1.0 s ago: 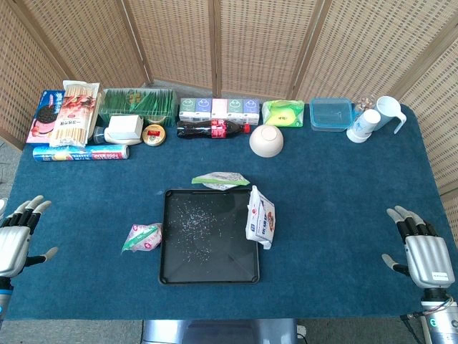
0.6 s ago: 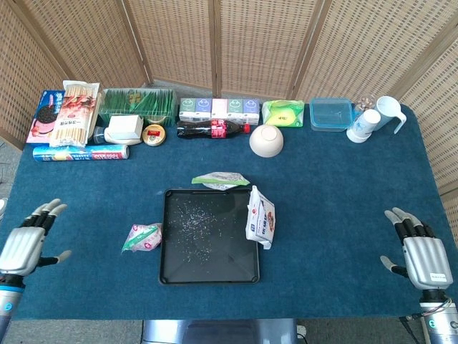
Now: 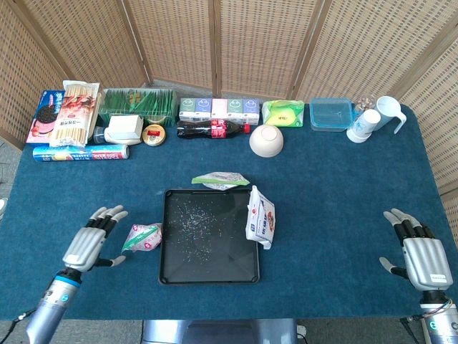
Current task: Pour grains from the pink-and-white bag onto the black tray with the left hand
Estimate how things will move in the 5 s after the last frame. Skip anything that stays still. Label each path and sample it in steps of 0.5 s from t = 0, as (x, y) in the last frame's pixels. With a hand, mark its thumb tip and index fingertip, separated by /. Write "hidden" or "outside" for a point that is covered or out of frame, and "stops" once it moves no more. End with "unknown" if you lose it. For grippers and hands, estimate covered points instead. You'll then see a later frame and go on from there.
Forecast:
pink-and-white bag: (143, 237) (143, 237) (145, 235) (143, 230) (137, 226) (150, 215) (164, 210) (164, 214) (156, 219) (143, 230) (144, 240)
left robot hand: (125, 257)/(127, 213) (144, 256)/(145, 211) (147, 250)/(147, 220) (138, 244)/(142, 216) (129, 232)/(139, 209) (144, 214)/(159, 192) (160, 204)/(174, 185) (157, 212)/(169, 191) (144, 226)/(152, 203) (133, 240)/(140, 205) (125, 247)/(137, 200)
right robot hand: (379, 258)/(384, 212) (379, 258)/(384, 213) (384, 257)/(391, 211) (388, 255)/(395, 209) (387, 255)/(395, 209) (387, 255)/(394, 210) (386, 256)/(393, 210) (386, 256)/(393, 211) stops

